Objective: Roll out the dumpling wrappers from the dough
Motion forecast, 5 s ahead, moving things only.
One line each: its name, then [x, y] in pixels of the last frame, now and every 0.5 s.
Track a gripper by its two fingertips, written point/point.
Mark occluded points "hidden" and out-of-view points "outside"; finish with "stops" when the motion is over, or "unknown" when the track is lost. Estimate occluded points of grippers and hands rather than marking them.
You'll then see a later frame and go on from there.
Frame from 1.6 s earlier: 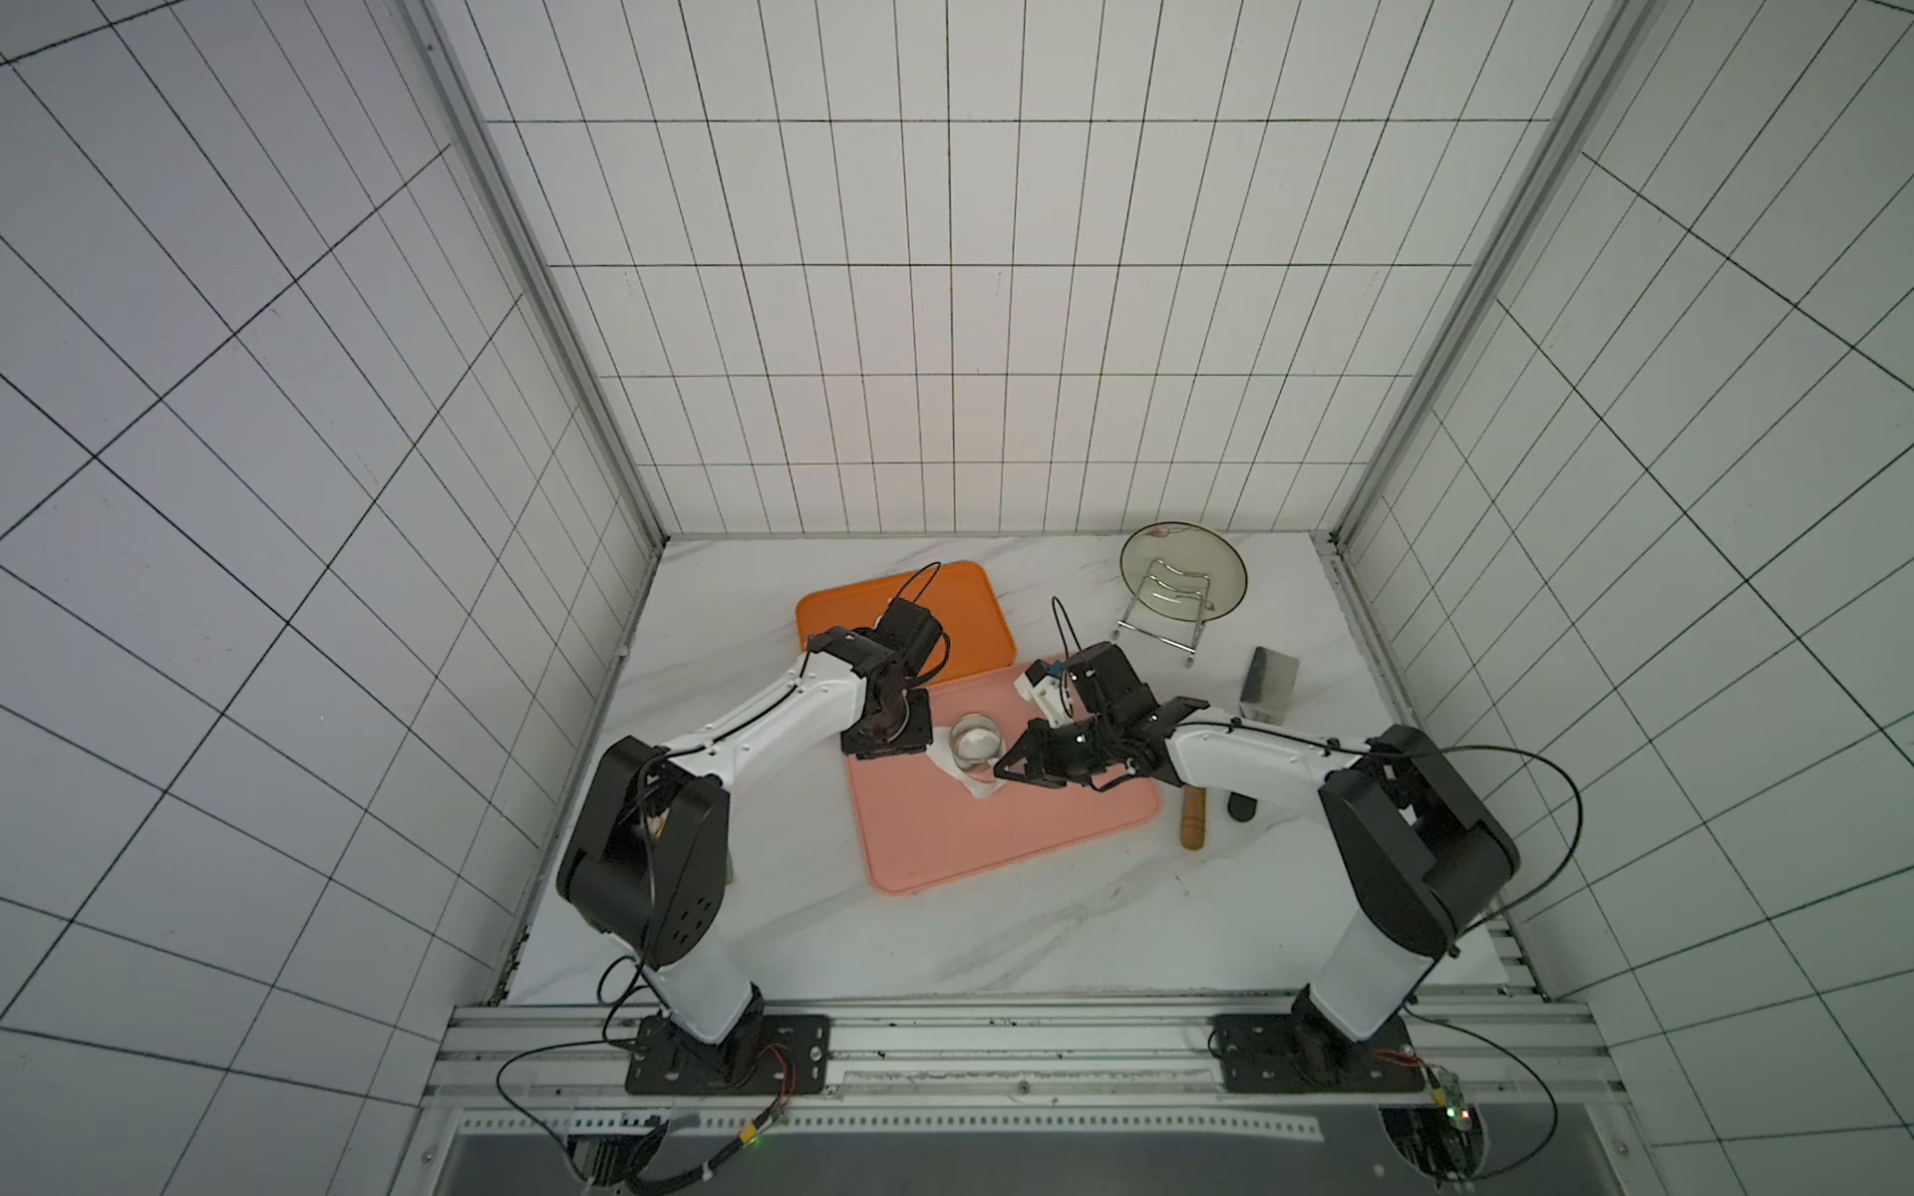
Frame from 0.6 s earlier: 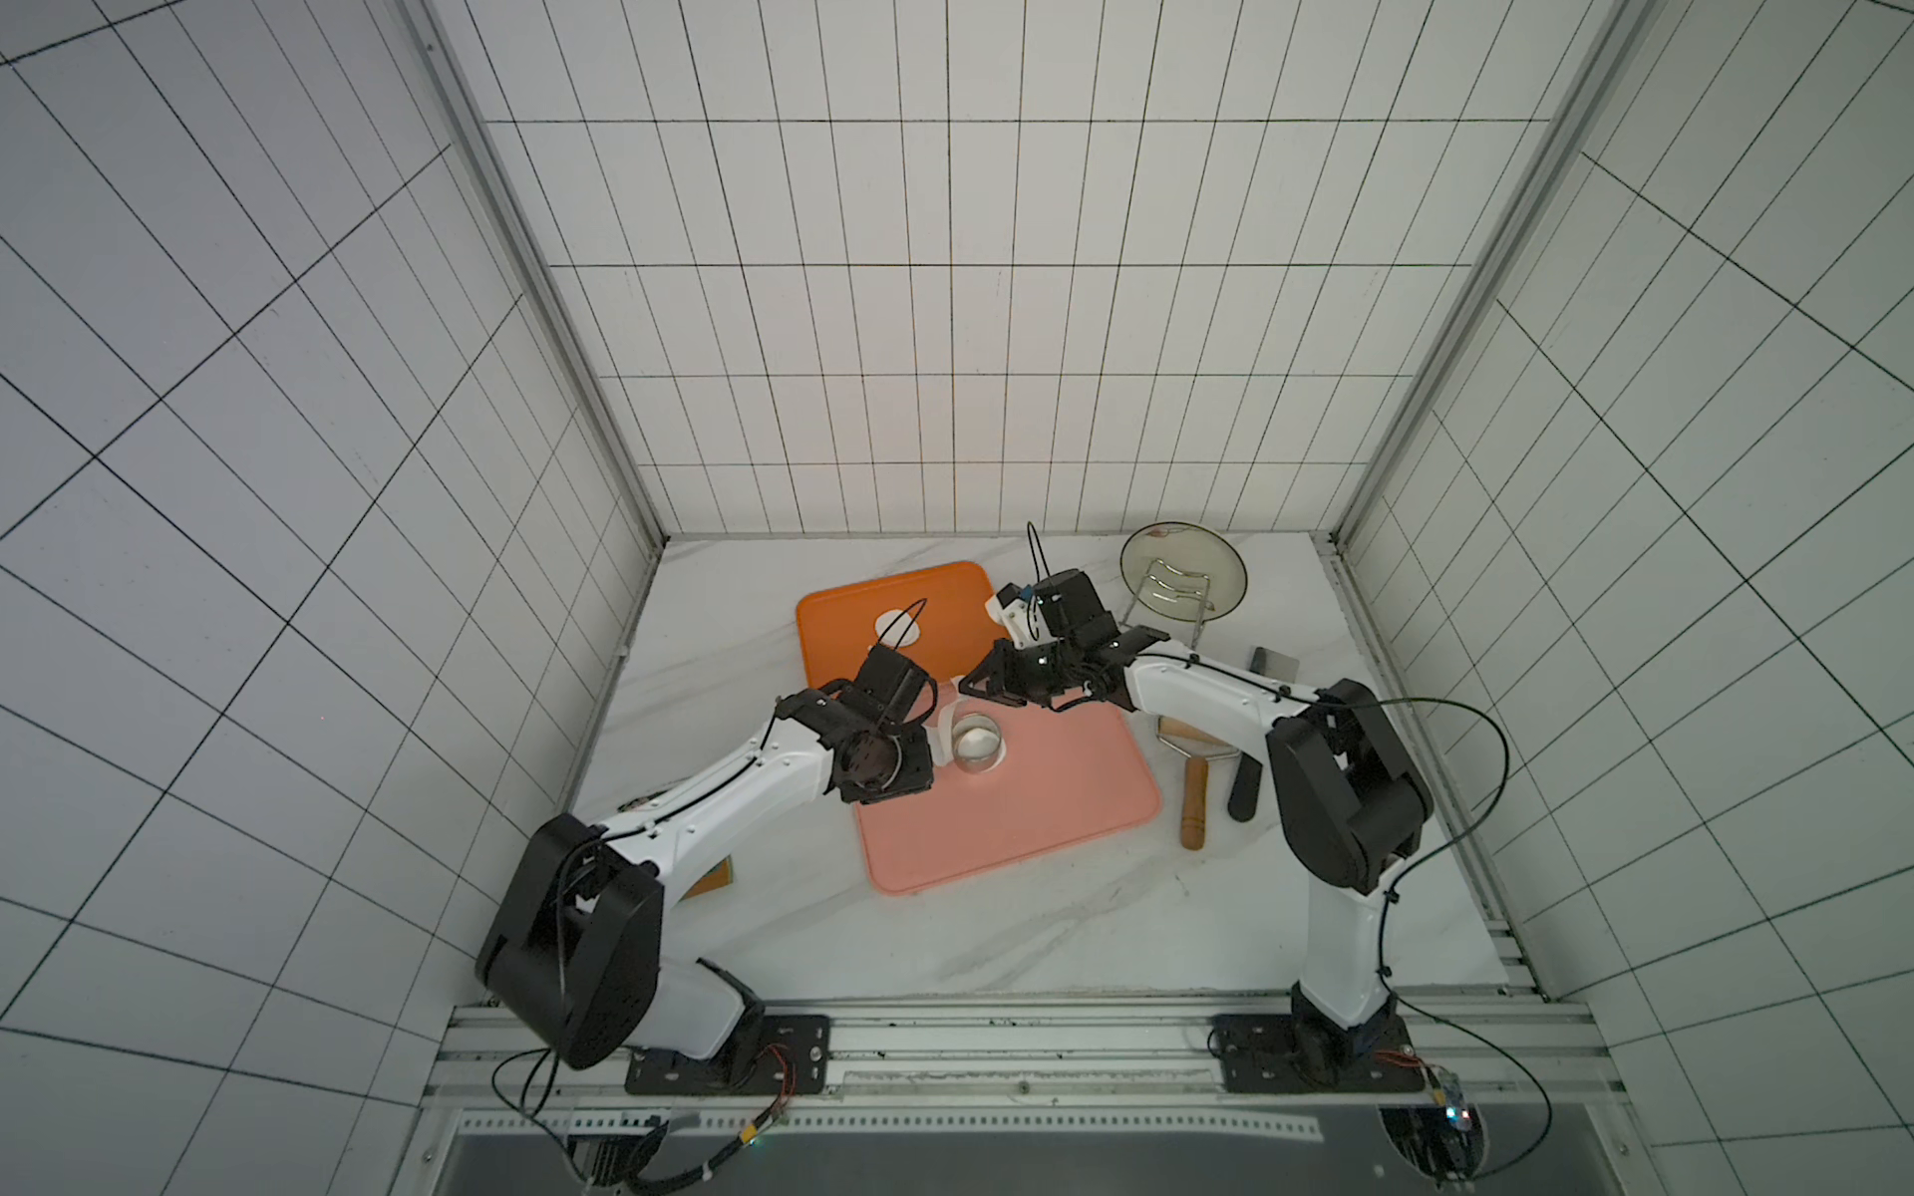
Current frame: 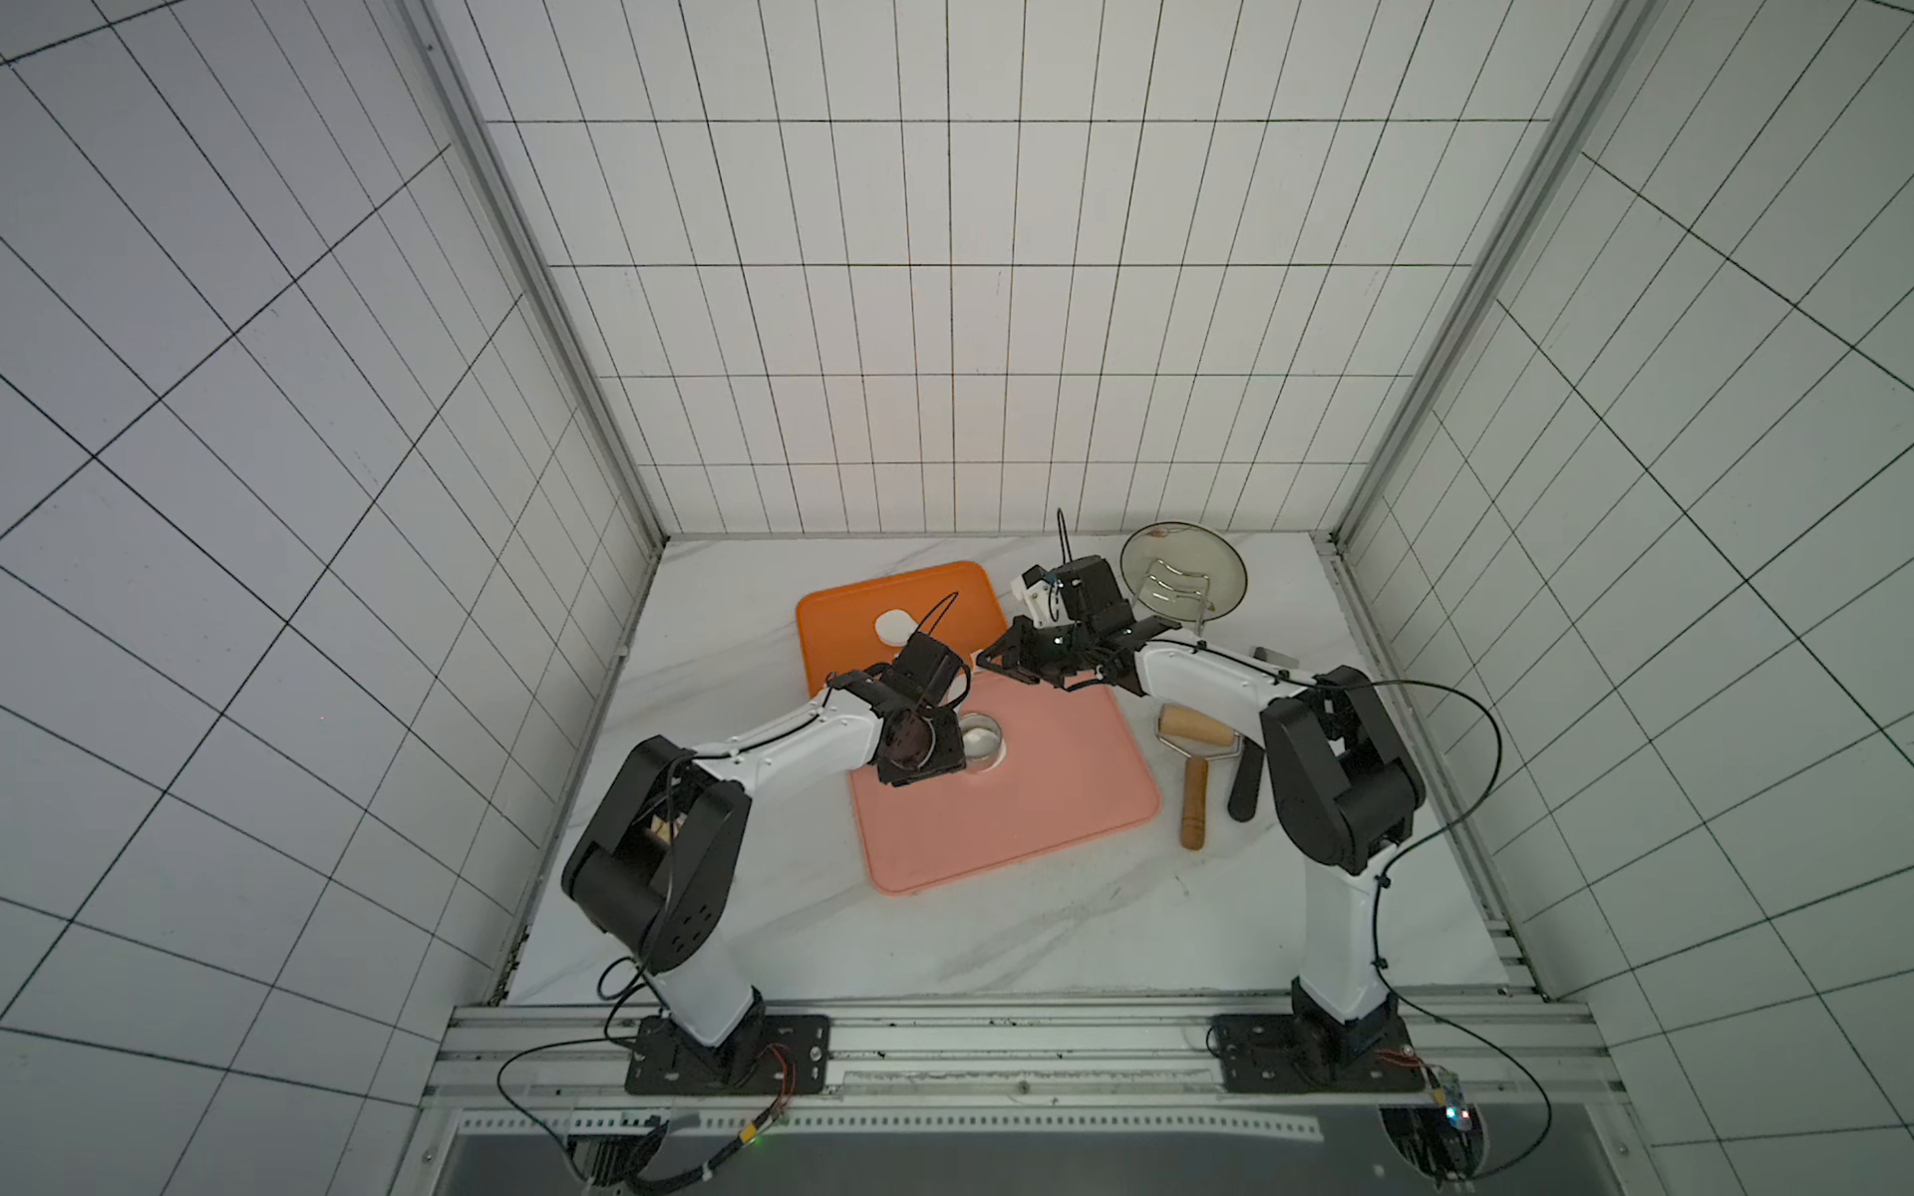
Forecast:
white dough scrap strip: [963, 700] [976, 687] [995, 680] [1024, 682] [1053, 685] [1058, 695] [1061, 697] [1062, 697] [1063, 698] [1068, 704] [1073, 711]
robot's left gripper: [925, 768]/[959, 758] [934, 753]/[954, 747] [934, 755]/[947, 751] [933, 754]/[943, 752] [930, 755]/[940, 753] [932, 746]/[945, 743] [928, 739]/[945, 735] [939, 718]/[978, 711] [1020, 710]/[1065, 715] [1037, 700]/[1078, 693] [1035, 713]/[1071, 704]
robot's right gripper: [980, 657]/[980, 657] [991, 647]/[992, 647] [1033, 648]/[1033, 648] [1090, 624]/[1090, 624] [1086, 649]/[1087, 649] [1060, 682]/[1093, 692] [1067, 677]/[1108, 684] [1064, 672]/[1101, 683] [1050, 658]/[1097, 689] [1057, 637]/[1095, 677] [1063, 642]/[1096, 678]

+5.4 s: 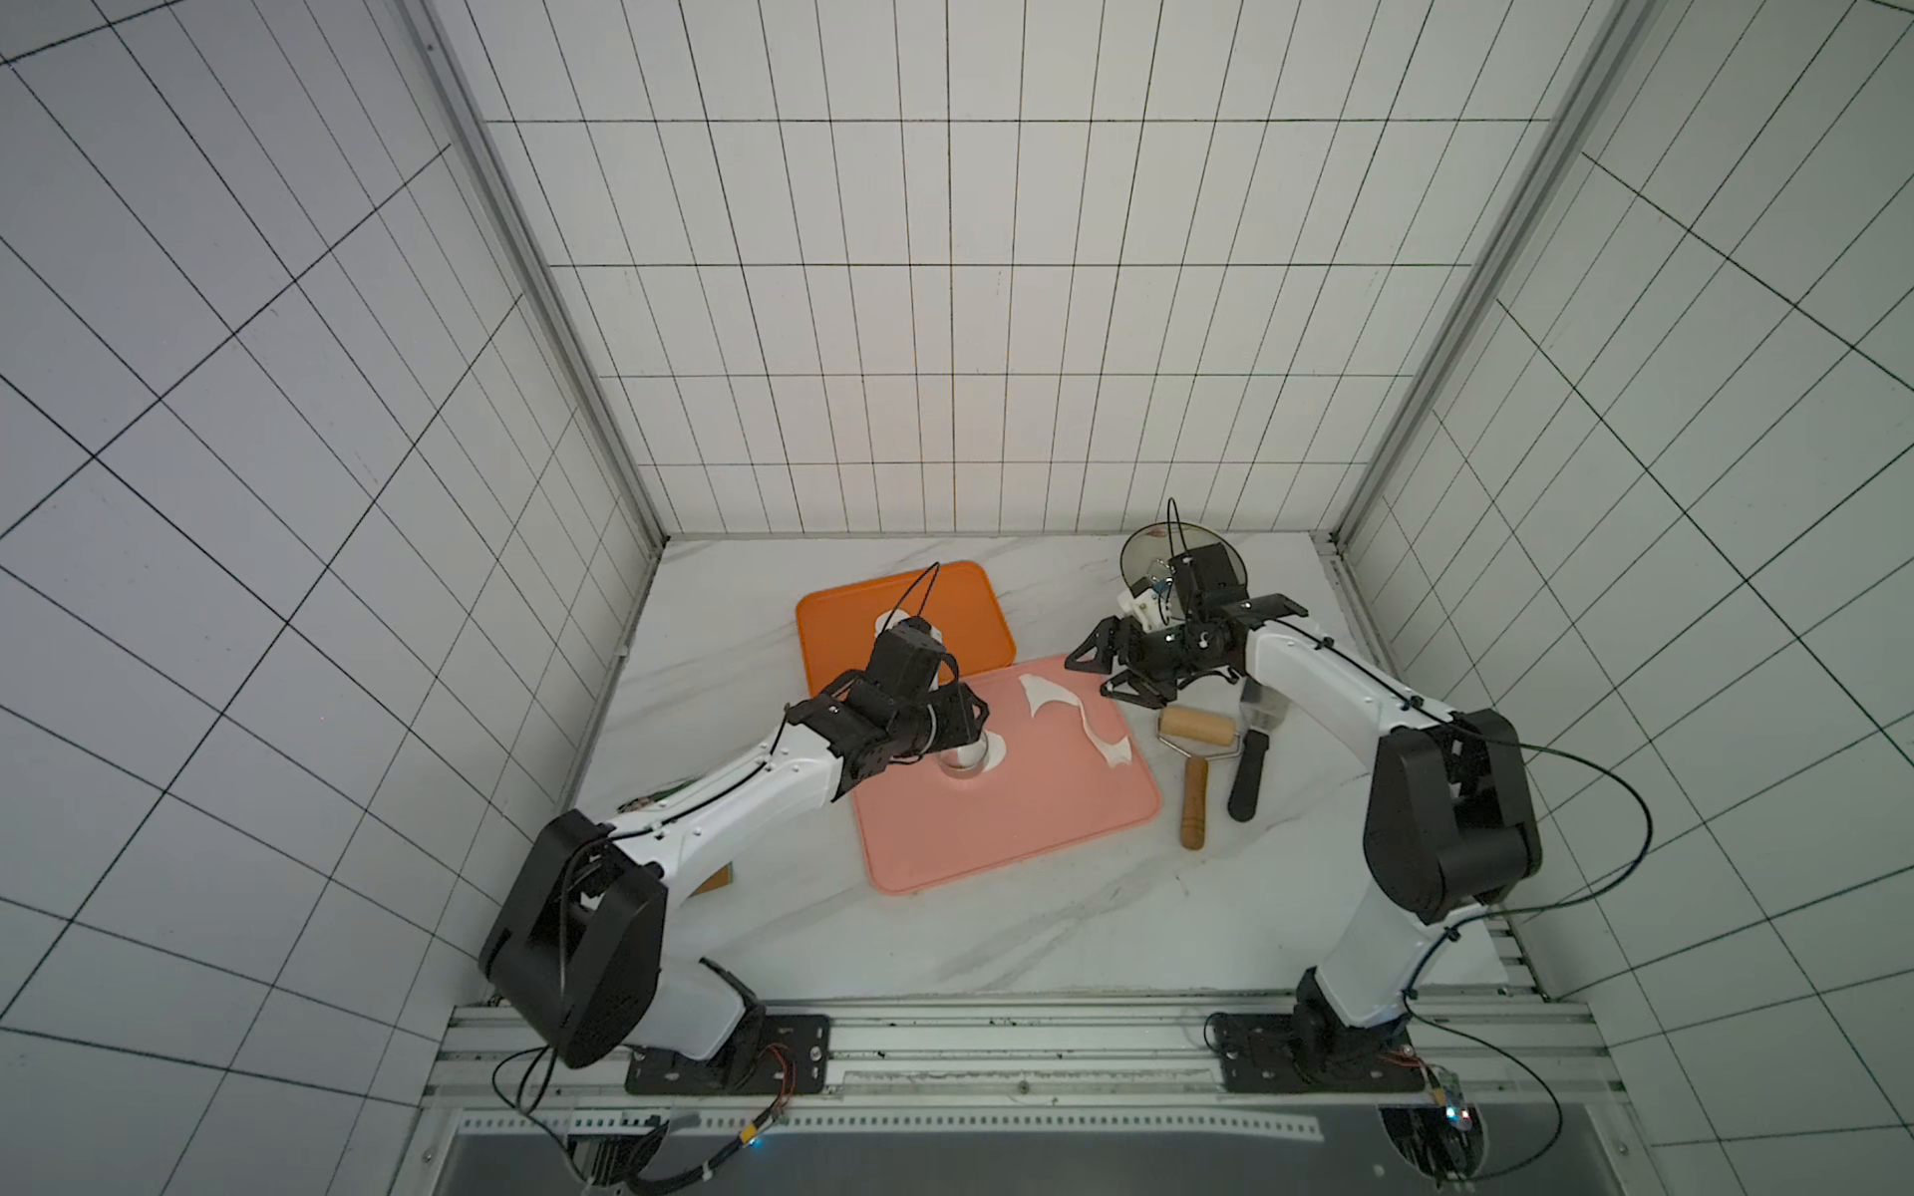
metal ring cutter: [963, 747] [963, 747] [963, 747] [958, 744] [891, 739] [799, 753] [790, 768] [792, 780] [793, 780] hidden hidden
robot's left gripper: [956, 718]/[983, 711] [913, 753]/[935, 745] [925, 748]/[941, 743] [936, 745]/[938, 744] [917, 723]/[918, 723] [773, 758]/[774, 757] [765, 775]/[767, 774] [759, 783]/[776, 769] [808, 775]/[842, 756] [843, 812]/[865, 804] [863, 839]/[874, 835]
robot's right gripper: [1065, 664]/[1098, 689] [1050, 706]/[1090, 725] [1052, 710]/[1091, 729] [1054, 709]/[1093, 727] [1057, 710]/[1097, 729] [1054, 708]/[1092, 727] [1056, 707]/[1095, 726] [1064, 705]/[1103, 724] [1116, 695]/[1168, 718] [1206, 722]/[1260, 755] [1223, 734]/[1276, 769]

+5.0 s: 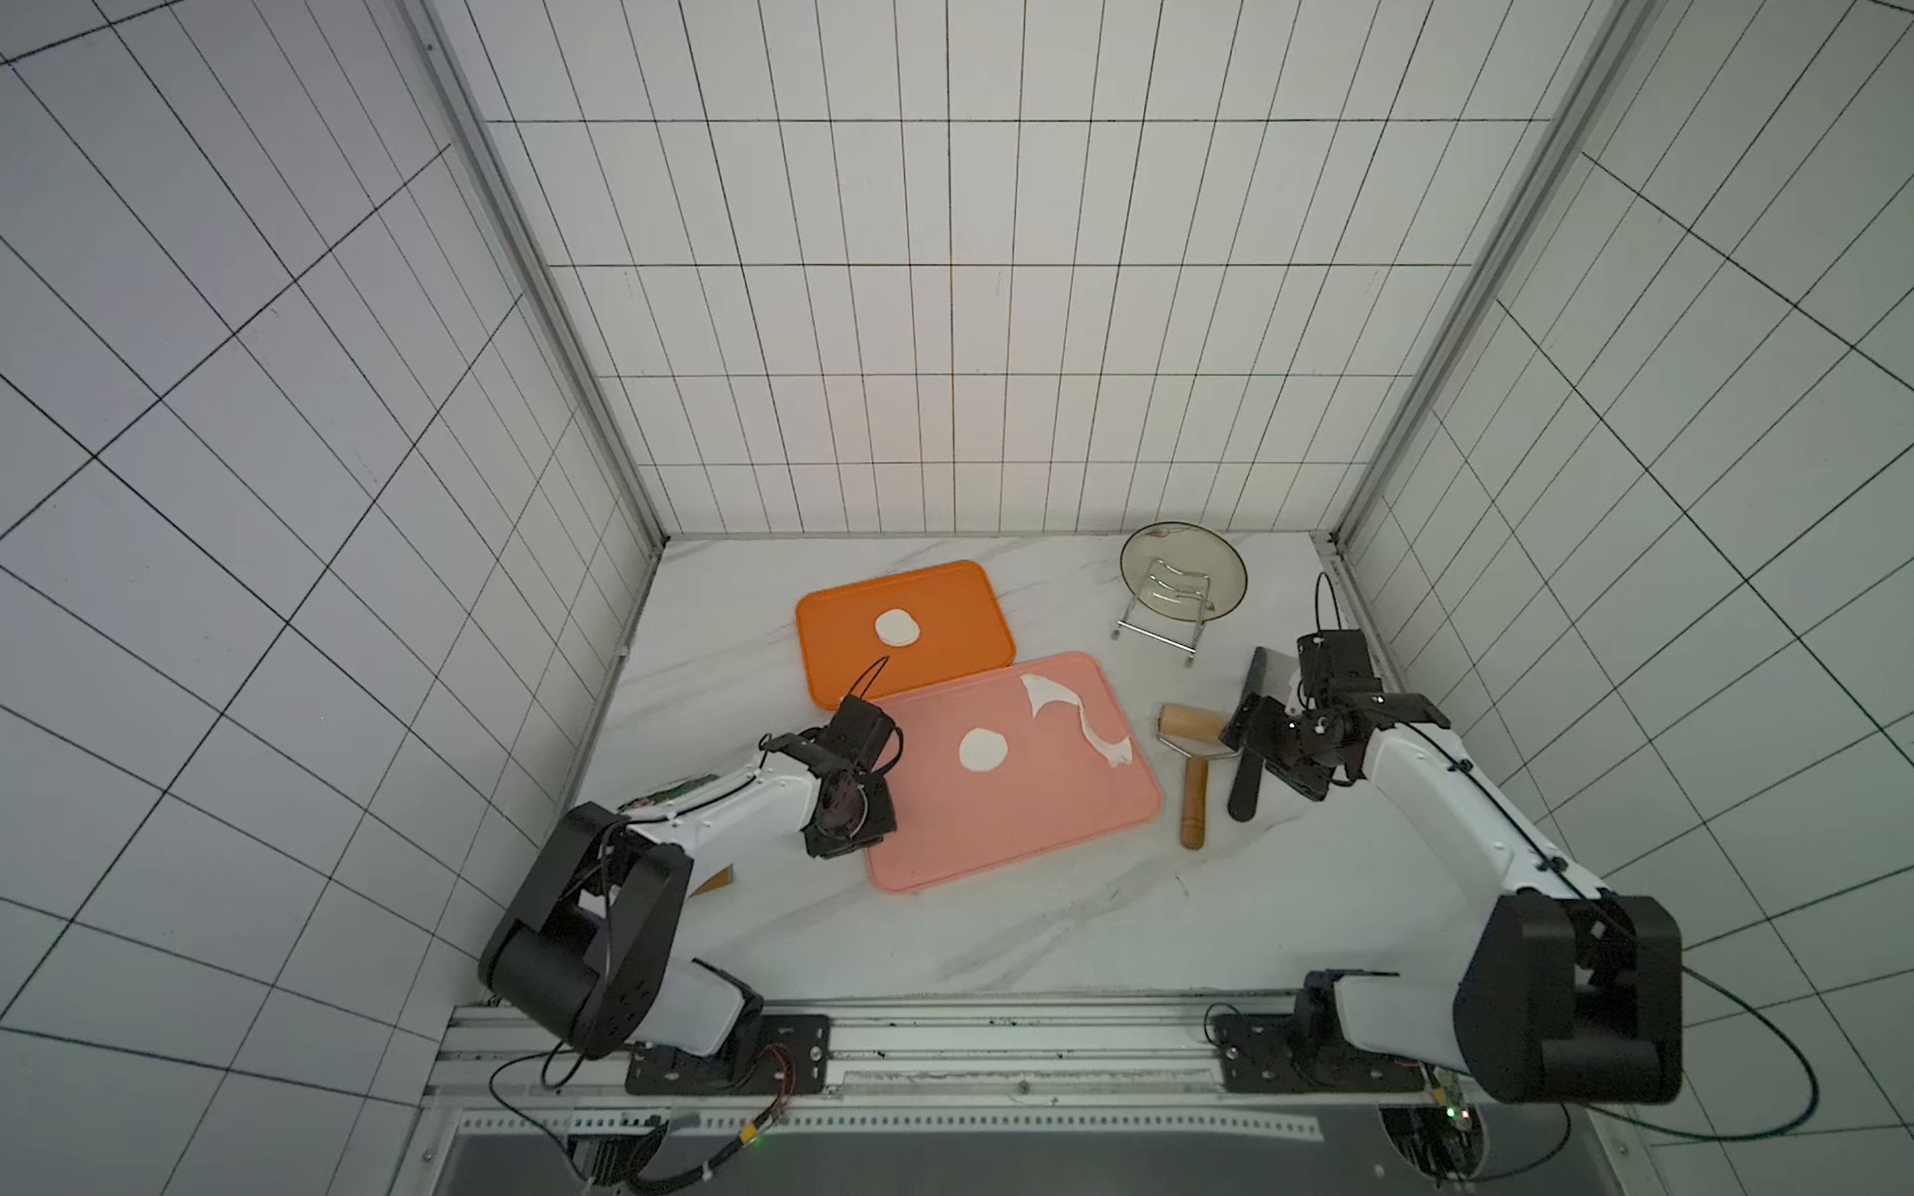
metal spatula with black handle: [1256, 730] [1256, 730] [1256, 730] [1256, 730] [1265, 730] [1274, 725] [1217, 711] [1127, 705] [1050, 694] [1034, 683] [1029, 682]
robot's left gripper: [864, 838]/[874, 835] [877, 827]/[878, 826] [876, 827]/[878, 827] [877, 827]/[878, 827] [876, 826]/[878, 826] [867, 821]/[883, 817] [881, 767]/[905, 760] [945, 721]/[973, 710] [1014, 706]/[1049, 695] [1019, 710]/[1053, 699] [1035, 705]/[1053, 699]
robot's right gripper: [1223, 734]/[1276, 769] [1237, 740]/[1287, 775] [1240, 770]/[1278, 795] [1241, 769]/[1271, 787] [1250, 762]/[1270, 774] [1268, 744]/[1289, 756] [1211, 745]/[1232, 752] [1121, 739]/[1140, 735] [1065, 740]/[1084, 732] [1048, 727]/[1067, 718] [1044, 731]/[1061, 720]

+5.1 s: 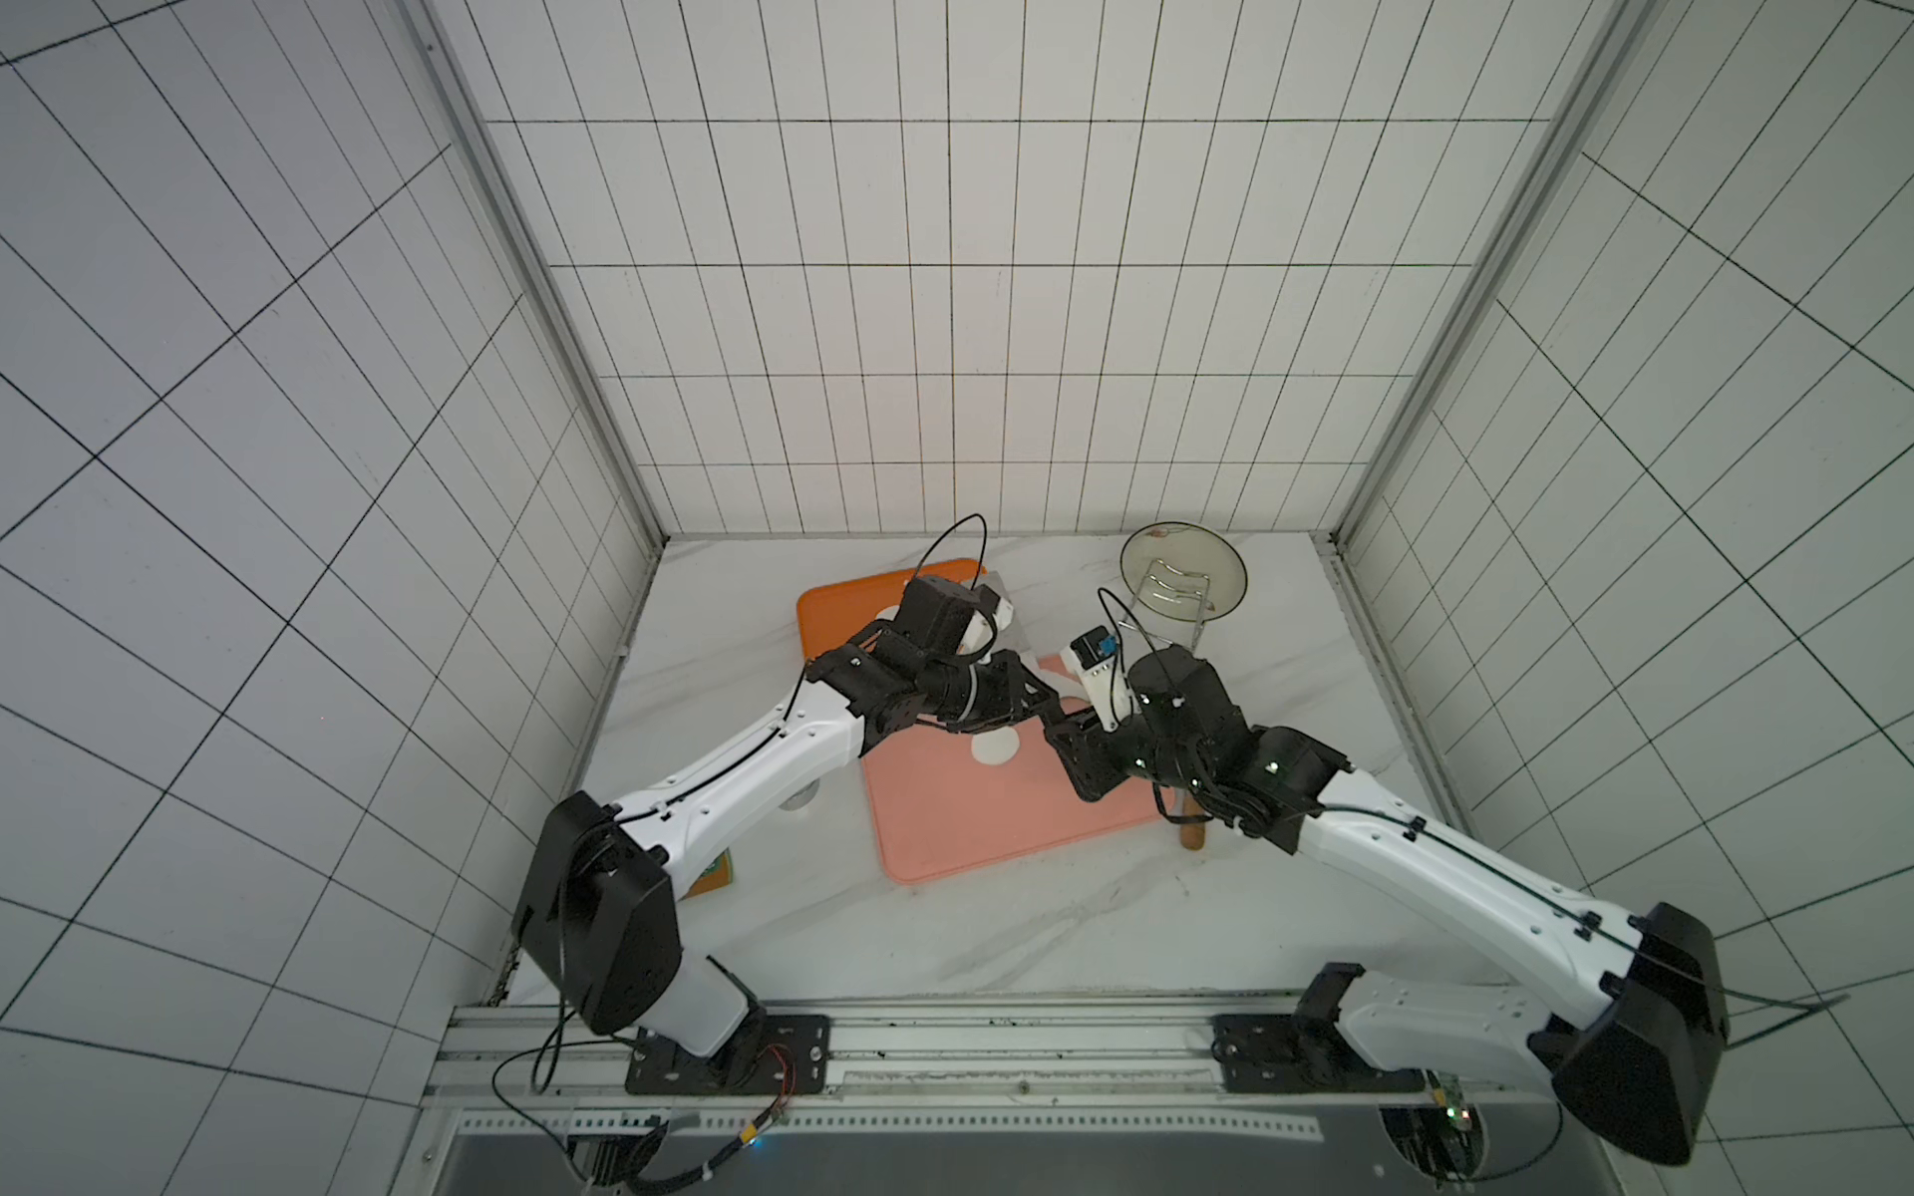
metal spatula with black handle: [1029, 682] [1024, 667] [1020, 652] [1043, 657] [1066, 662] [1088, 667] [1115, 745] [1105, 805] [1096, 832] [1092, 830] [1077, 811]
robot's left gripper: [1042, 704]/[1053, 701] [1044, 700]/[1052, 697] [1036, 676]/[1044, 672] [1043, 688]/[1051, 684] [1044, 681]/[1051, 677] [974, 684]/[997, 672] [861, 797]/[893, 785] [865, 835]/[883, 829] [886, 839]/[887, 839] stops
robot's right gripper: [1044, 734]/[1062, 723] [1044, 740]/[1080, 717] [1041, 743]/[1087, 716] [1040, 727]/[1080, 707] [1048, 723]/[1067, 714] [1098, 729]/[1121, 722] [1135, 800]/[1158, 792] [1128, 857]/[1150, 847] [1119, 877]/[1140, 865] [1128, 882]/[1148, 866] [1104, 862]/[1123, 847]

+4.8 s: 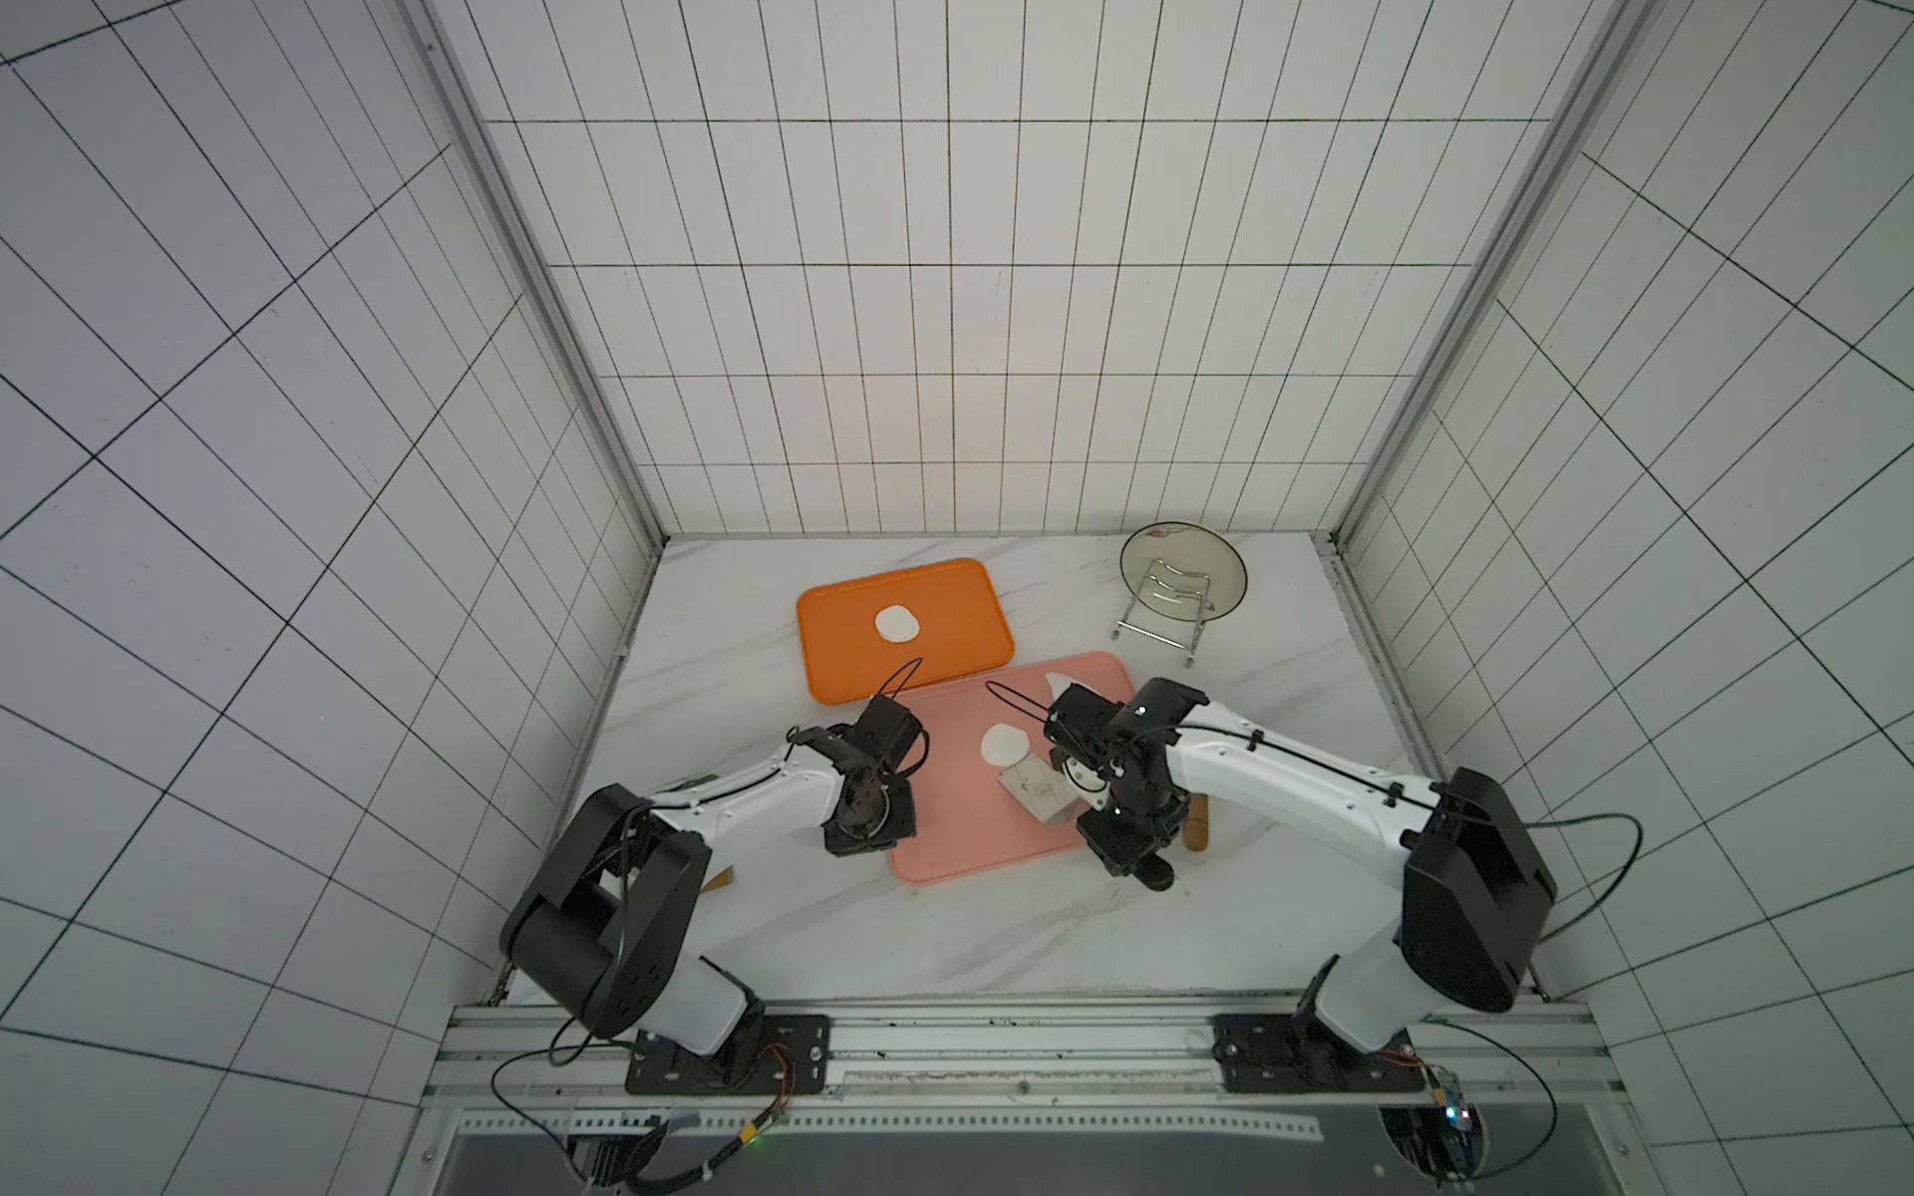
round dough wrapper: [1005, 745] [996, 727] [987, 710] [982, 698] [987, 703] [989, 701] [996, 702] [999, 700] [1008, 688] [1013, 687] [976, 649]
metal spatula with black handle: [1083, 819] [1068, 800] [1054, 780] [1049, 772] [1055, 785] [1042, 764] [1047, 766] [1047, 767] [1054, 753] [1061, 753] [1028, 708]
robot's left gripper: [888, 839]/[889, 839] [888, 839]/[889, 839] [888, 839]/[889, 839] [888, 839]/[889, 839] [891, 840]/[892, 840] [891, 841]/[893, 840] [892, 841]/[893, 841] [891, 842]/[893, 842] [891, 841]/[892, 841] [879, 836]/[903, 832] [813, 822]/[878, 797]
robot's right gripper: [1112, 871]/[1131, 855] [1097, 851]/[1117, 836] [1077, 828]/[1098, 815] [1080, 825]/[1100, 812] [1076, 832]/[1097, 821] [1062, 813]/[1083, 804] [1059, 808]/[1079, 799] [1057, 816]/[1077, 808] [1070, 800]/[1091, 790] [1084, 807]/[1105, 796] [1053, 760]/[1074, 748]

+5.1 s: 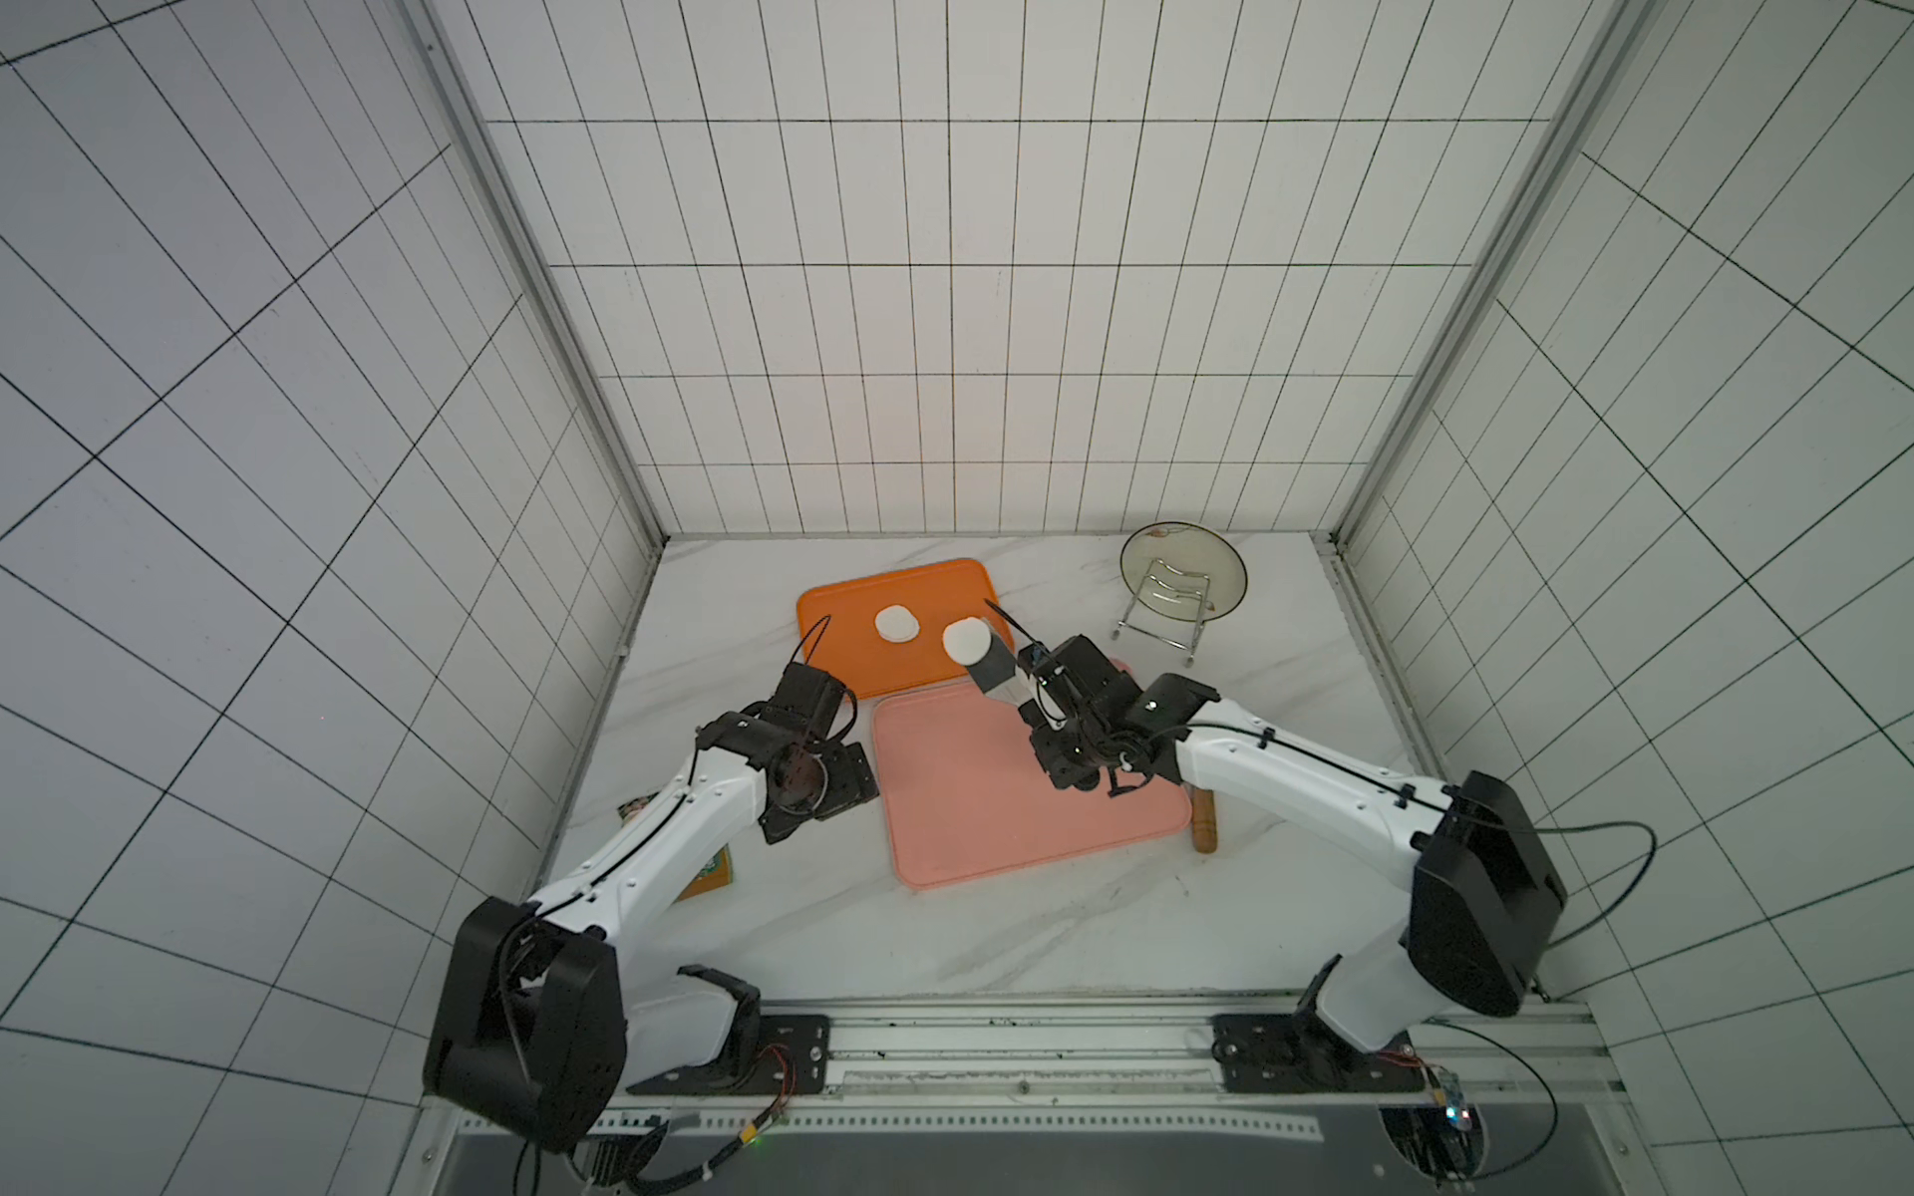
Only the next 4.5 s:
round dough wrapper: [966, 640] [932, 621] [909, 610] [897, 616] stops
metal spatula with black handle: [1020, 697] [979, 667] [951, 649] [945, 646] [948, 646] [965, 637] [982, 628] [999, 619] [1046, 649] [1151, 691]
robot's left gripper: [801, 818]/[865, 789] [774, 815]/[834, 775] [779, 821]/[837, 779] [781, 822]/[838, 780] [781, 821]/[838, 780] [782, 822]/[838, 781] [782, 823]/[838, 781] [783, 820]/[839, 780] [830, 812]/[887, 784] [875, 811]/[933, 796]
robot's right gripper: [1041, 750]/[1061, 738] [982, 690]/[1001, 677] [981, 684]/[999, 670] [972, 682]/[987, 667] [973, 682]/[987, 665] [985, 670]/[998, 651] [1000, 660]/[1012, 642] [1037, 653]/[1052, 636] [1072, 697]/[1093, 683] [1167, 750]/[1193, 742]

